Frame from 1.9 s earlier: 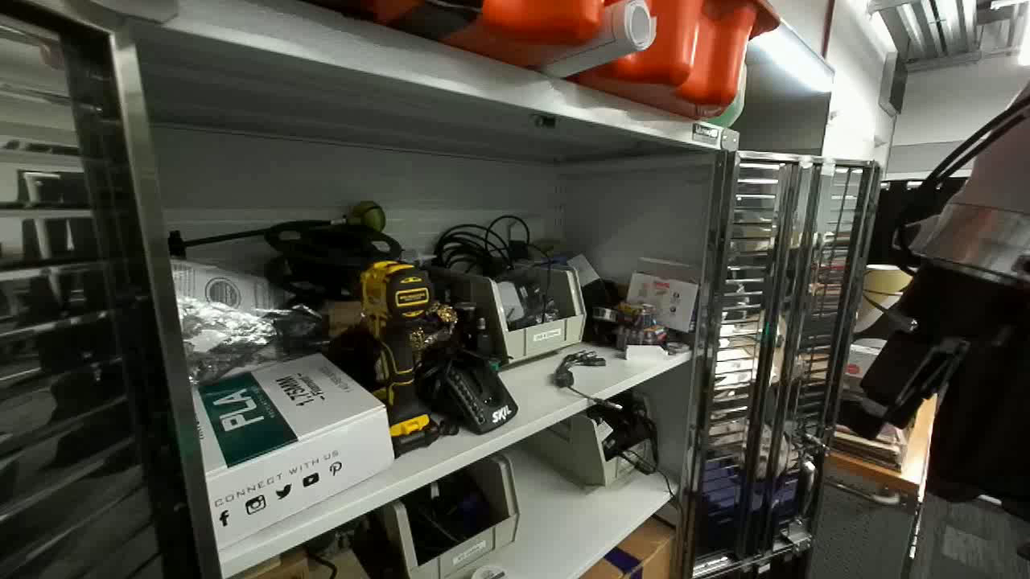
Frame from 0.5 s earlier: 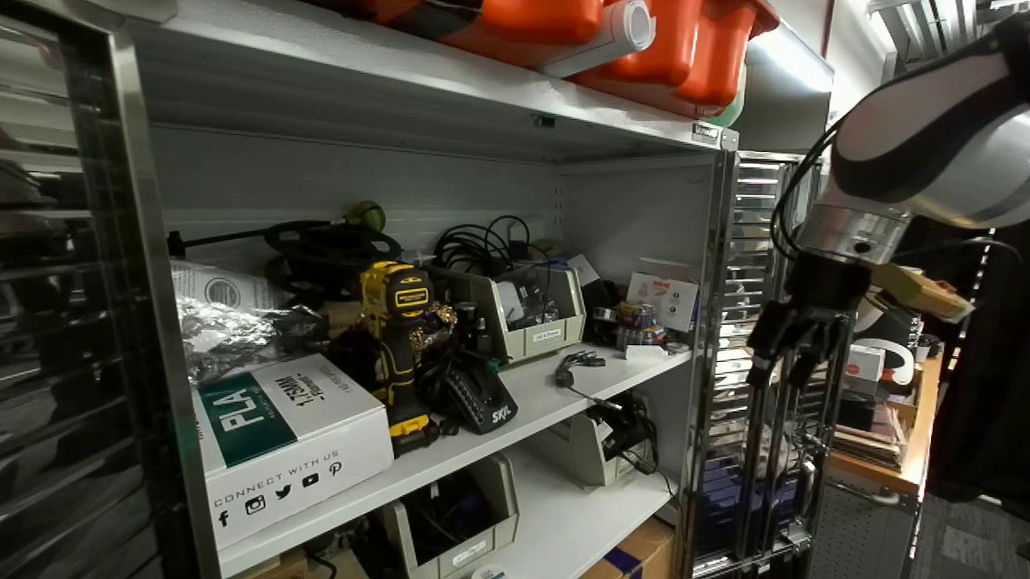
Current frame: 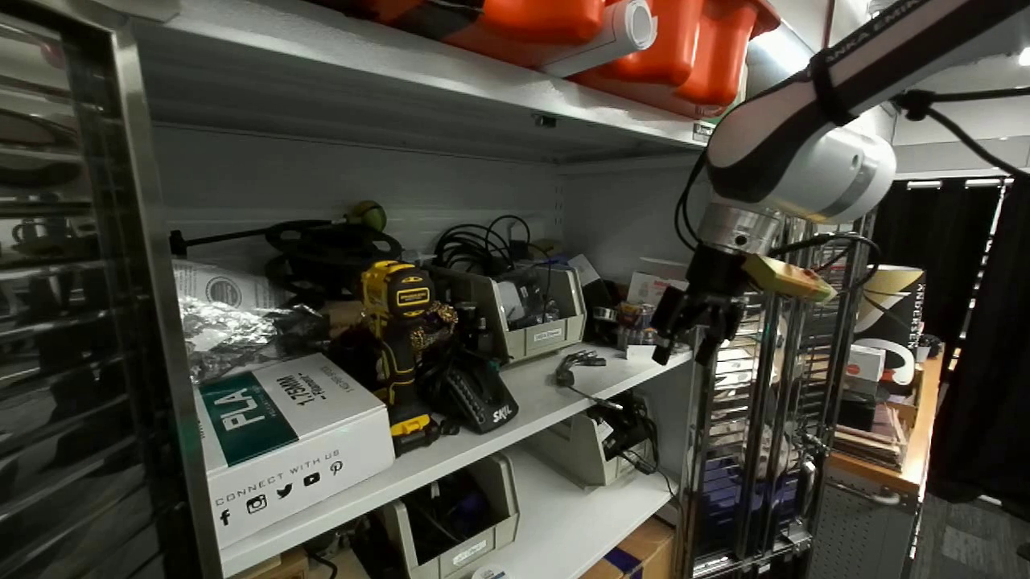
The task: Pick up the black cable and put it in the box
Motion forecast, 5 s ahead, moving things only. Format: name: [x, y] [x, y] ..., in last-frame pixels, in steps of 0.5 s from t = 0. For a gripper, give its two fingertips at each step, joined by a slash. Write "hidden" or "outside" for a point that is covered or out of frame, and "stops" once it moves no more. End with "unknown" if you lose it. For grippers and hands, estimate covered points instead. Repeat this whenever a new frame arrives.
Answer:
gripper: [703, 365]/[663, 364] [664, 358]/[624, 357] [665, 358]/[625, 357] [633, 350]/[593, 348] [597, 362]/[555, 361] [595, 367]/[552, 369] [603, 374]/[560, 383] [585, 365]/[545, 374] [583, 372]/[544, 380] [578, 377]/[552, 383] [579, 384]/[564, 387]

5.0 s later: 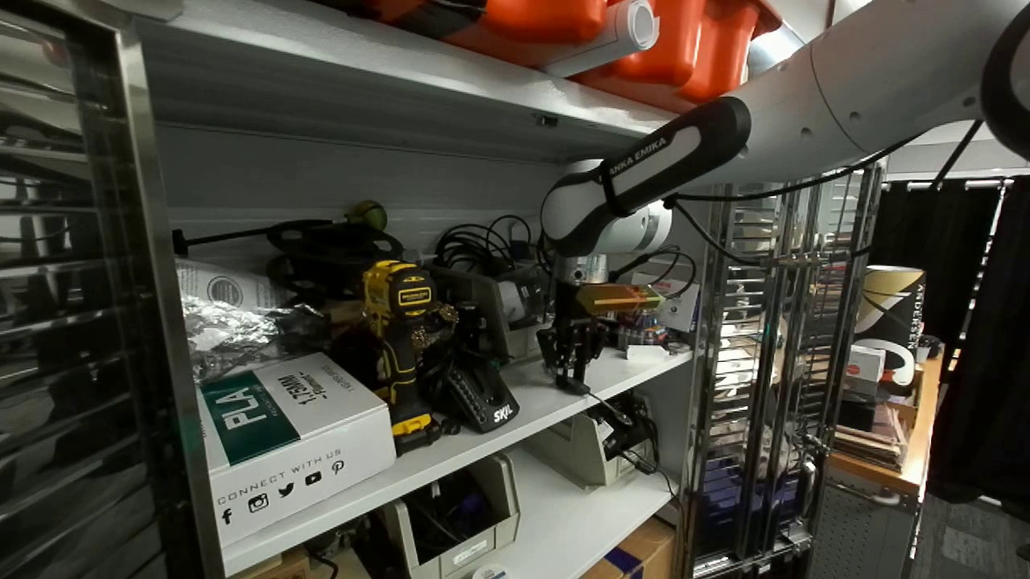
black cable: [587, 389] [600, 409] [602, 412] [609, 362] [612, 314] [586, 285] [540, 286] [528, 292] [522, 297] [527, 299] [530, 301]
gripper: [579, 384]/[564, 387] [589, 398]/[573, 403] [598, 401]/[584, 411] [606, 365]/[592, 375] [620, 287]/[605, 295] [583, 261]/[568, 267] [531, 270]/[516, 275] [502, 263]/[487, 268] [513, 264]/[485, 274] [543, 286]/[504, 299] [564, 311]/[525, 326]

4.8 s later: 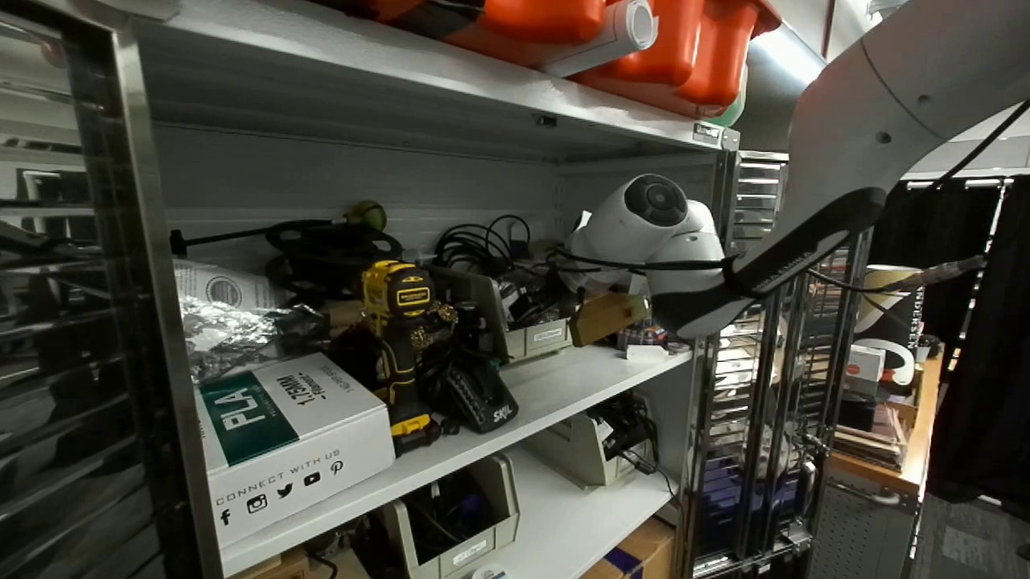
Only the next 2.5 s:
gripper: [556, 305]/[518, 320] [577, 316]/[536, 330] [598, 291]/[555, 304] [604, 325]/[560, 337] [653, 356]/[607, 368] [659, 362]/[613, 374]

